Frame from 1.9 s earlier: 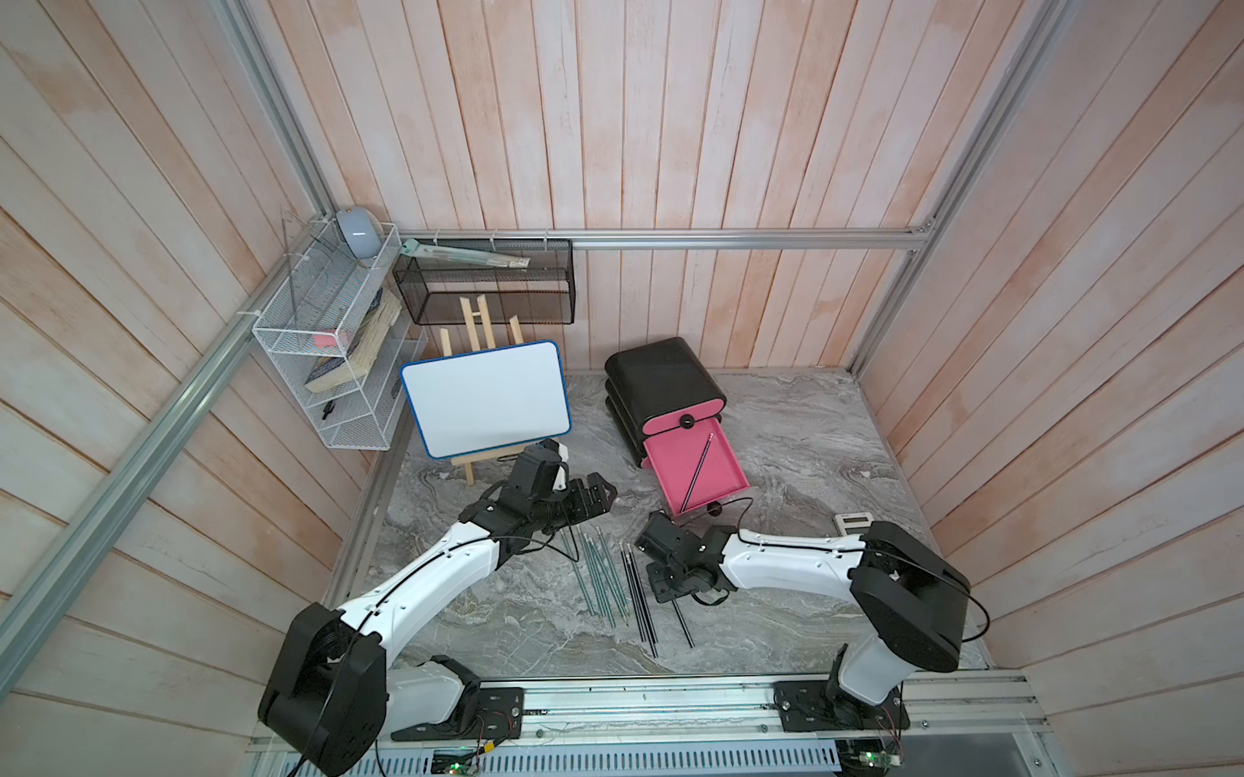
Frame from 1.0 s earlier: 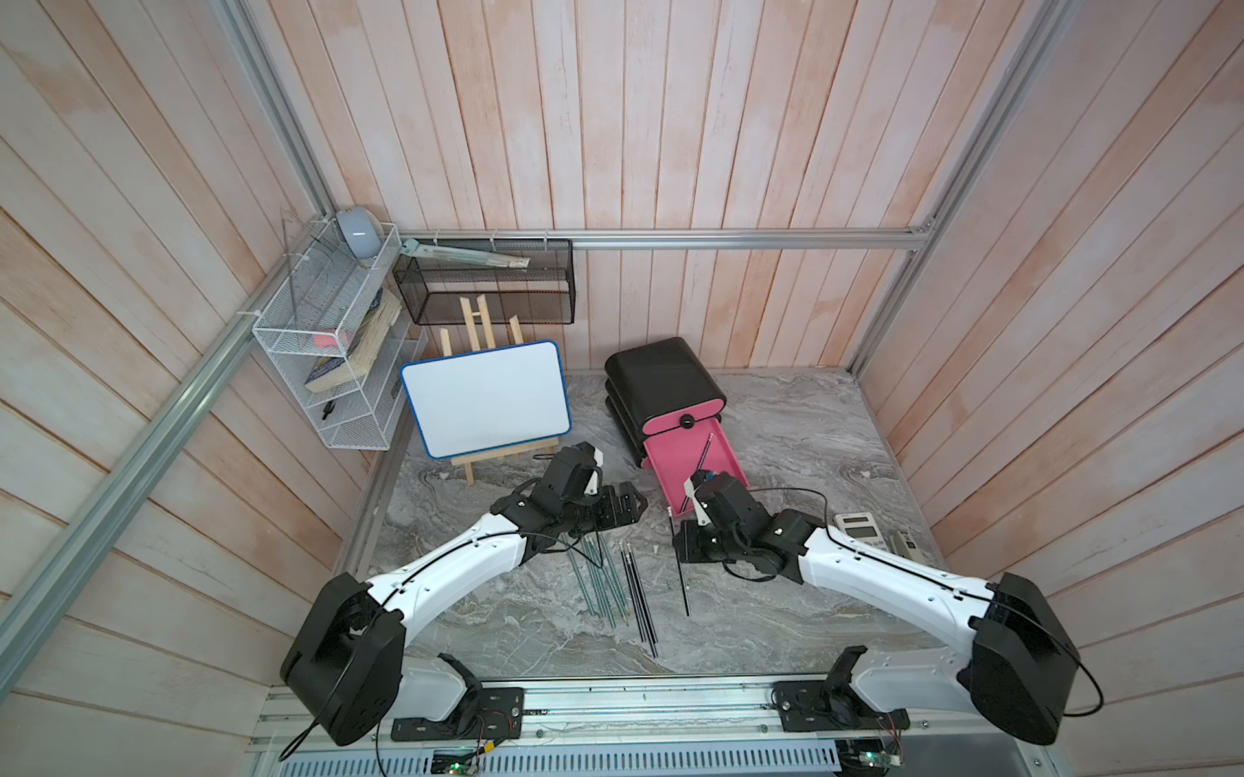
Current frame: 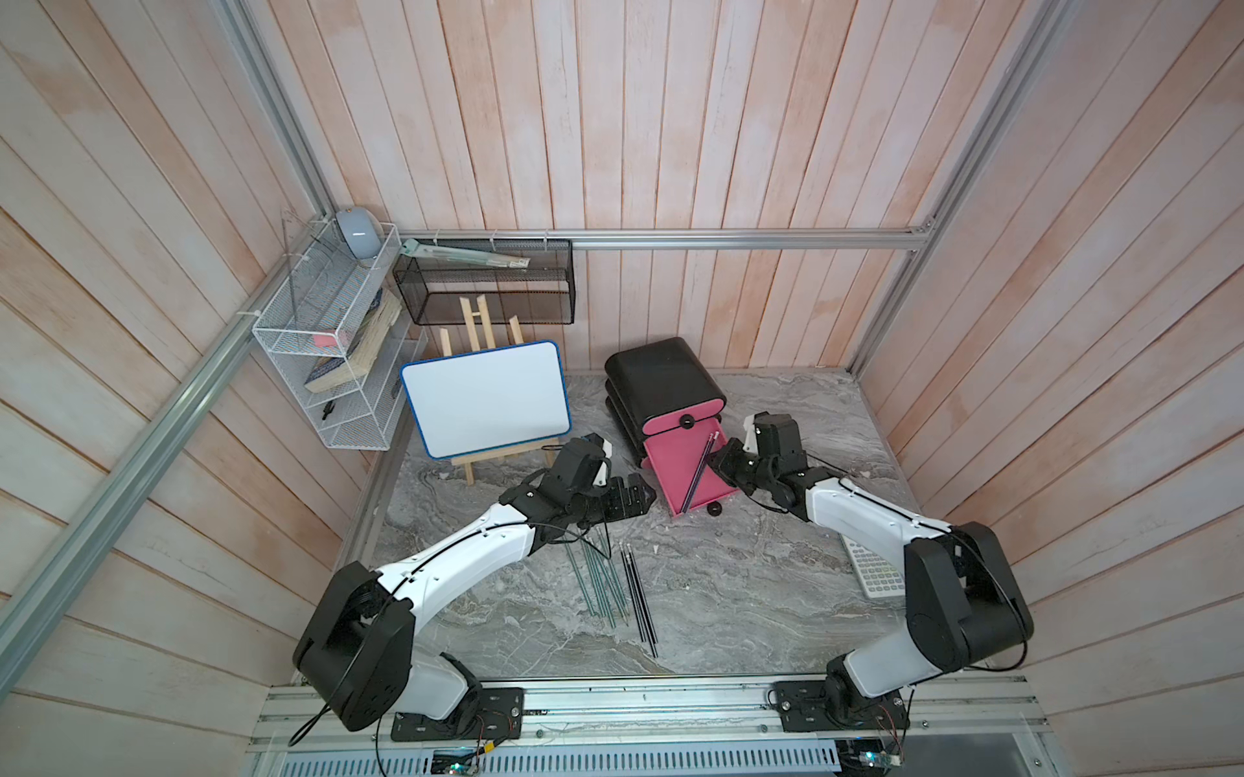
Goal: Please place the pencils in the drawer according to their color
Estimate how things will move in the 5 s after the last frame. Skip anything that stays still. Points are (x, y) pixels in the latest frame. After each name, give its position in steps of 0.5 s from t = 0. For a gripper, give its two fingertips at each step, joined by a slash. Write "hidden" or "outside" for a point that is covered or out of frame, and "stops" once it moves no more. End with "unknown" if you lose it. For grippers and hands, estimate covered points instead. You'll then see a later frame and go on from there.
robot's left gripper: (613, 506)/(655, 495) (613, 506)/(655, 495) (613, 506)/(655, 495) (613, 506)/(655, 495) (613, 506)/(655, 495) (613, 506)/(655, 495) (610, 505)/(652, 494) (576, 533)/(617, 517) (566, 537)/(606, 519) stops
robot's right gripper: (706, 458)/(708, 460) (700, 449)/(701, 450) (695, 452)/(707, 462) (681, 478)/(693, 487) (681, 477)/(681, 477) (686, 465)/(688, 467) (688, 457)/(700, 465) (649, 528)/(664, 529) (636, 578)/(652, 573) stops

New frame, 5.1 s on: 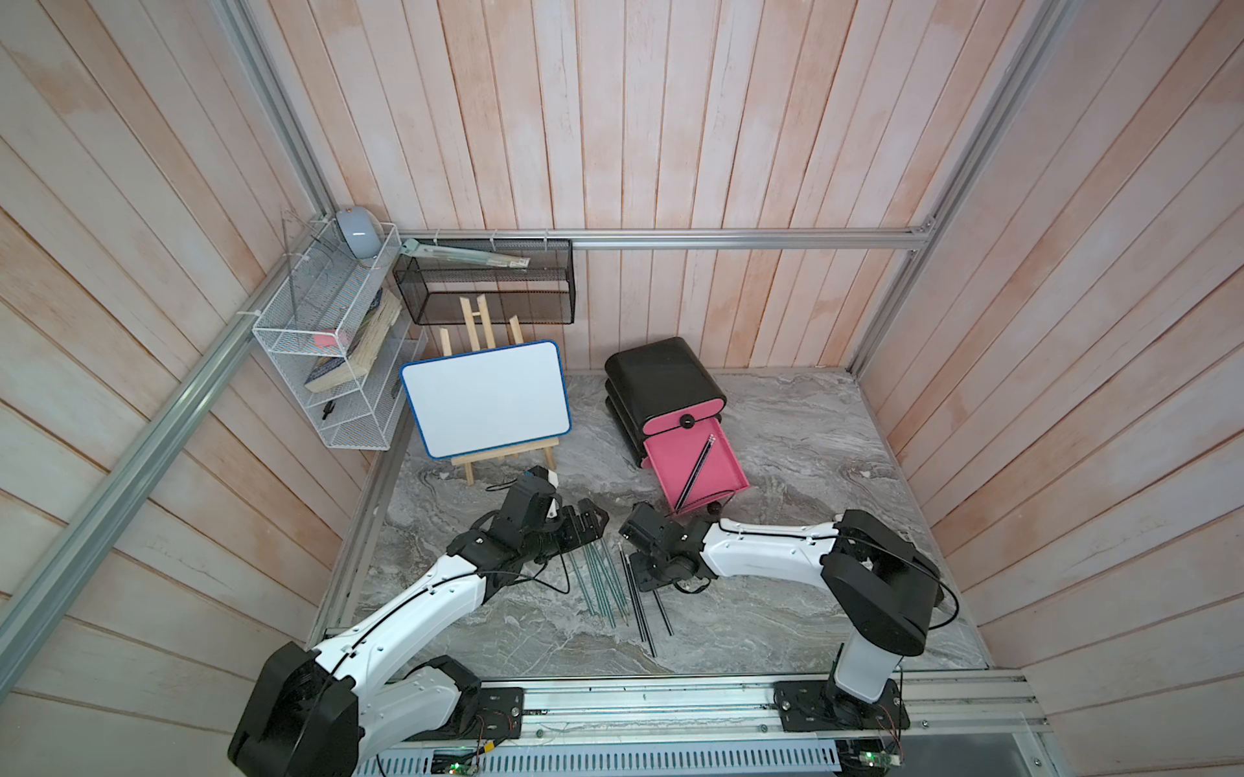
black pencil: (655, 591) (661, 591) (671, 594) (671, 594) (671, 594) (672, 599) (668, 574) (682, 524) (694, 485) (693, 475) (692, 474)
robot's left gripper: (568, 535)/(607, 517) (573, 538)/(613, 520) (590, 531)/(631, 516) (589, 529)/(629, 513) (586, 526)/(627, 510) (584, 523)/(625, 506) (591, 523)/(632, 507) (610, 512)/(651, 498) stops
robot's right gripper: (645, 573)/(651, 571) (652, 572)/(654, 571) (659, 559)/(661, 559) (658, 571)/(672, 567) (653, 564)/(662, 560) (654, 562)/(656, 561) (654, 544)/(657, 544) (683, 485)/(685, 485) (704, 459)/(706, 460) (704, 443)/(706, 445) (701, 436)/(709, 442)

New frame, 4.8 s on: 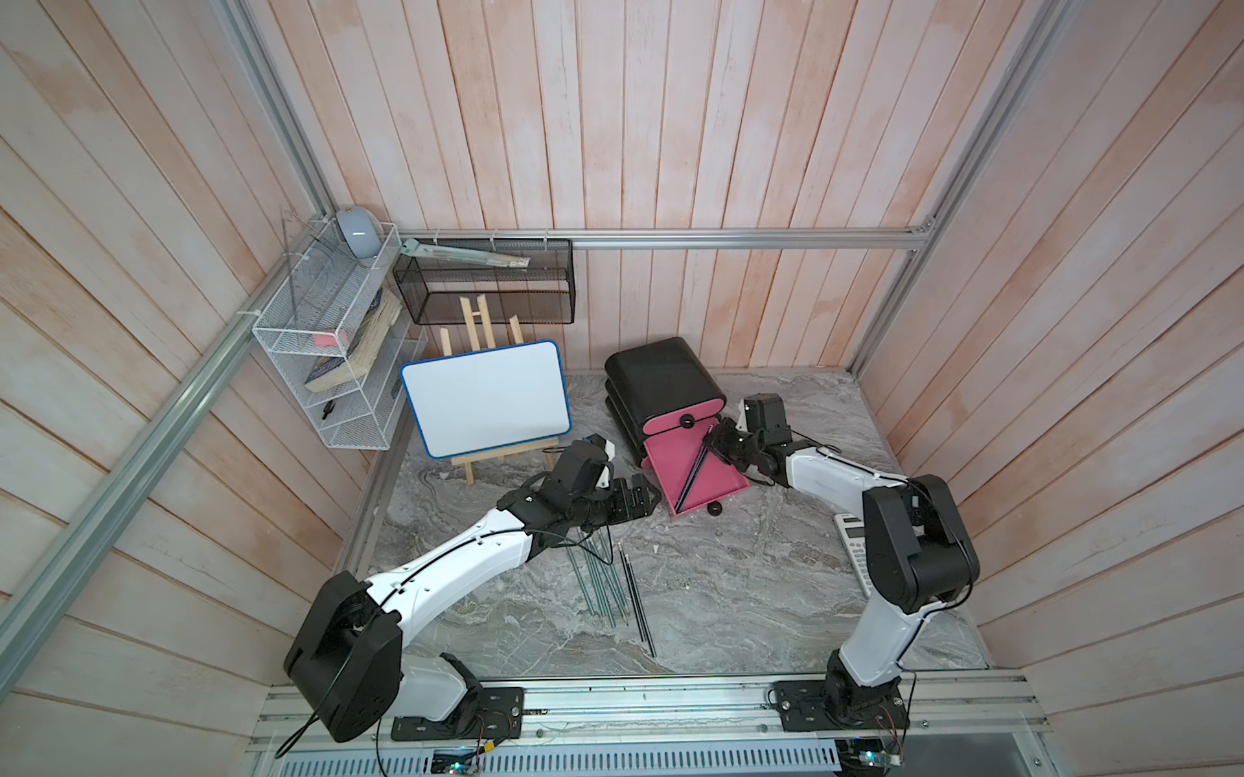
black pencil: (640, 608) (640, 608) (640, 608) (640, 608) (640, 608) (640, 608) (649, 607) (662, 605) (674, 585) (689, 525) (700, 485)
robot's left gripper: (619, 509)/(661, 497) (616, 508)/(658, 496) (577, 529)/(618, 510) (564, 534)/(604, 513) (561, 535)/(600, 514) (563, 535)/(601, 515) (565, 533)/(603, 513) (569, 536)/(606, 517) (585, 533)/(624, 516) (605, 513)/(645, 497) (611, 512)/(652, 497)
robot's right gripper: (704, 439)/(706, 441) (706, 435)/(715, 442) (661, 496)/(674, 499) (630, 572)/(646, 568) (631, 580)/(646, 576) (632, 577)/(644, 573) (641, 572)/(645, 570) (646, 571)/(650, 569) (659, 547)/(664, 547) (688, 488)/(691, 489) (708, 457)/(711, 458)

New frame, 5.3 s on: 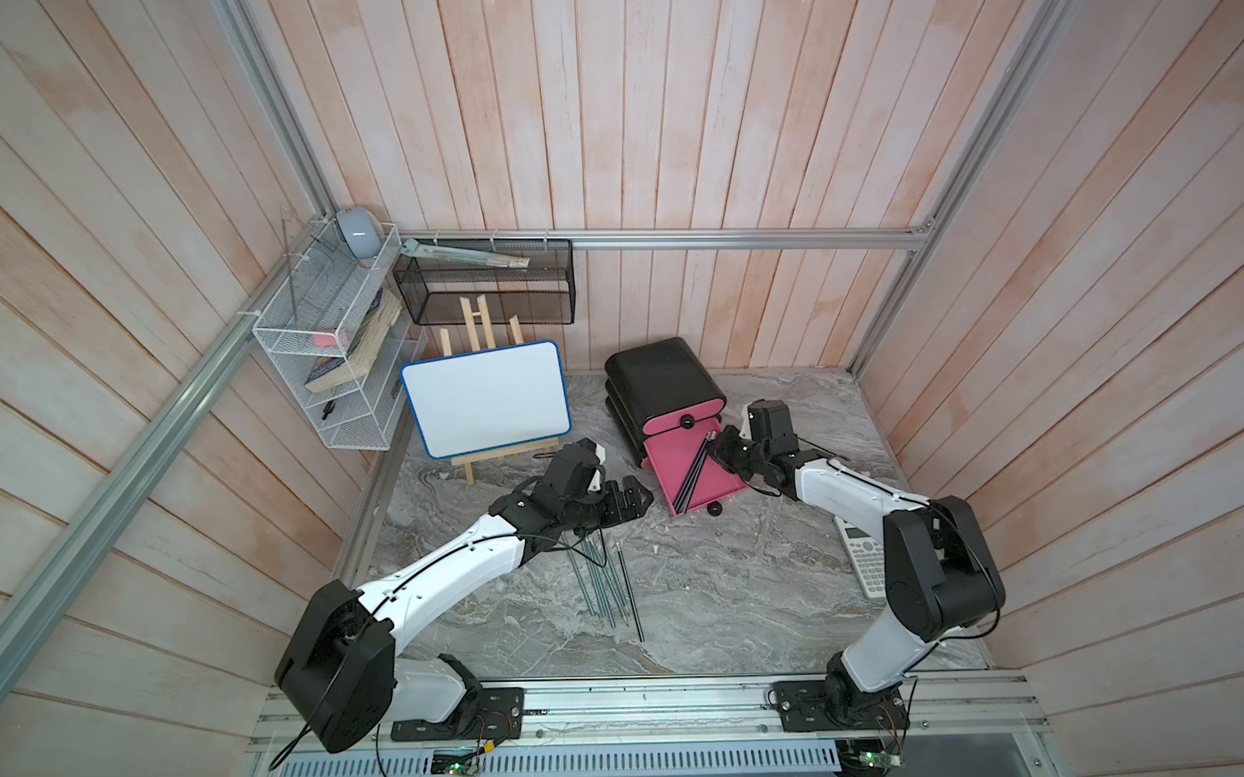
black pencil: (632, 596) (632, 596) (632, 596) (632, 596) (632, 596) (632, 596) (632, 596) (632, 596) (637, 595) (652, 591) (657, 549)
robot's left gripper: (611, 512)/(652, 498) (610, 515)/(651, 500) (610, 515)/(651, 500) (601, 515)/(642, 500) (566, 522)/(605, 501) (552, 524)/(589, 499) (552, 530)/(588, 505) (553, 528)/(589, 504) (553, 527)/(588, 503) (555, 529)/(591, 505) (581, 530)/(619, 510)
robot's right gripper: (706, 446)/(709, 448) (706, 439)/(709, 442) (703, 434)/(710, 441) (702, 436)/(712, 443) (641, 501)/(654, 502) (611, 535)/(625, 533) (614, 543)/(626, 540) (614, 544)/(624, 541) (617, 544)/(620, 543) (629, 542)/(631, 541) (645, 495)/(648, 495)

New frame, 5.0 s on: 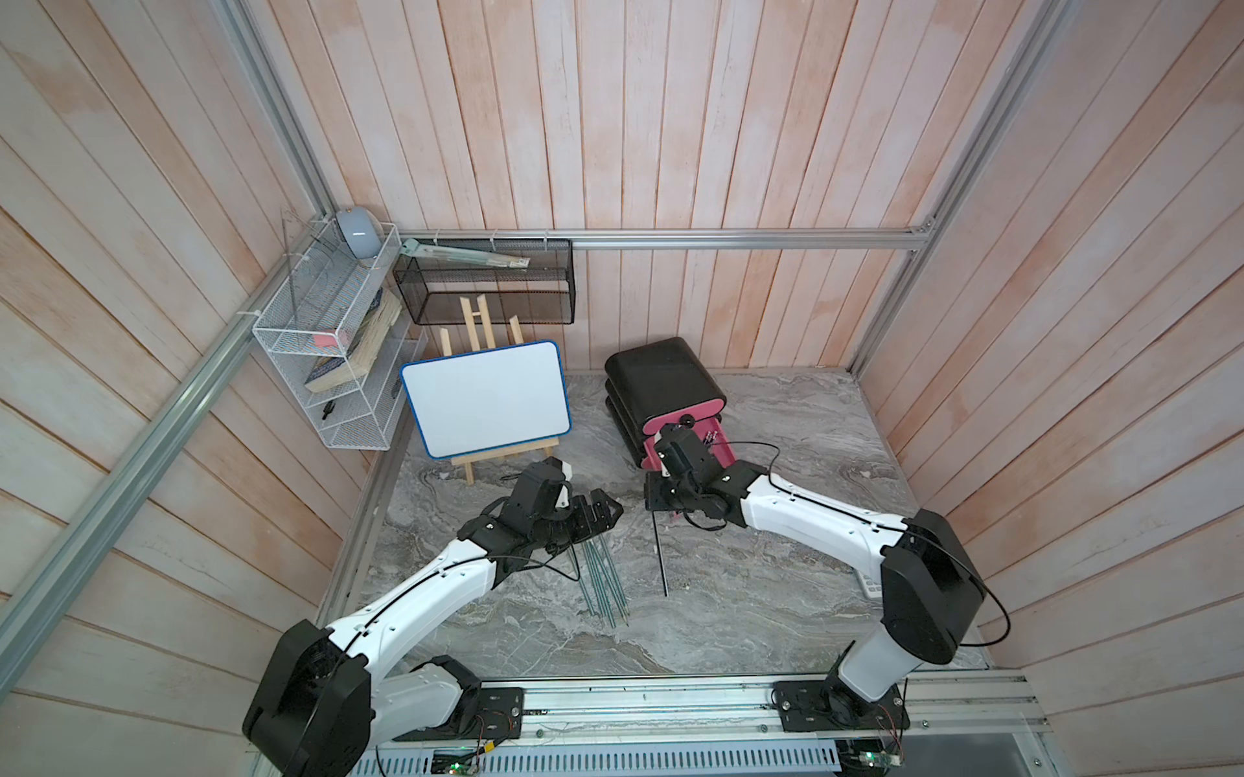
black pencil: (657, 546) (673, 518) (689, 491) (697, 476) (698, 474) stops
robot's left gripper: (583, 529)/(621, 509) (613, 515)/(653, 498) (619, 516)/(660, 500) (621, 514)/(661, 498) (621, 514)/(661, 498) (623, 505)/(664, 489) (606, 431)/(648, 414) (609, 409)/(650, 396) (607, 401)/(649, 388) stops
robot's right gripper: (648, 491)/(650, 491) (698, 453)/(700, 454) (710, 439)/(712, 440) (716, 433)/(718, 434) (715, 428)/(717, 430) (714, 420)/(726, 431) (728, 479)/(739, 492) (732, 512)/(741, 525) (729, 525)/(735, 533) (724, 514)/(724, 515) (722, 487)/(723, 488)

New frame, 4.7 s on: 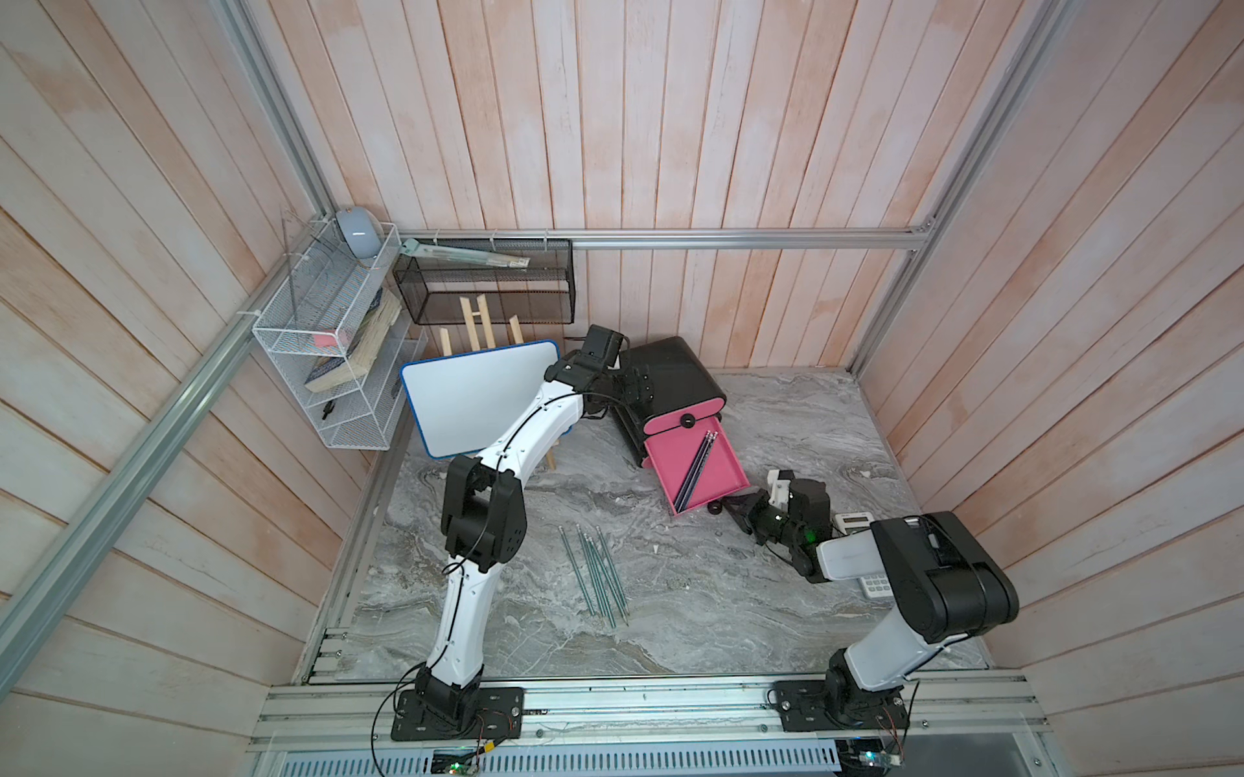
black pencil: (694, 474) (694, 460) (694, 460) (694, 460) (694, 459) (686, 445) hidden hidden hidden hidden hidden
black pencil: (692, 472) (692, 460) (692, 460) (692, 460) (692, 459) (684, 445) hidden hidden hidden hidden hidden
black pencil: (696, 472) (696, 460) (696, 460) (696, 460) (696, 459) (688, 445) hidden hidden hidden hidden hidden
black pencil: (698, 472) (698, 460) (698, 460) (698, 460) (698, 459) (690, 445) hidden hidden hidden hidden hidden
black pencil: (696, 472) (696, 460) (696, 460) (696, 460) (696, 459) (688, 445) hidden hidden hidden hidden hidden
pink drawer with black knob: (696, 466) (696, 455) (696, 455) (696, 454) (696, 453) (686, 436) (671, 416) (671, 416) (669, 414) (665, 406) (665, 404)
robot's right gripper: (722, 500)/(723, 501) (721, 475)/(722, 476) (722, 482)/(730, 499) (722, 479)/(731, 503) (720, 461)/(722, 486) (715, 436)/(716, 458) (692, 410)/(695, 433) (712, 445)/(712, 446) (707, 429)/(707, 430) (691, 415)/(691, 416) (696, 433)/(697, 448)

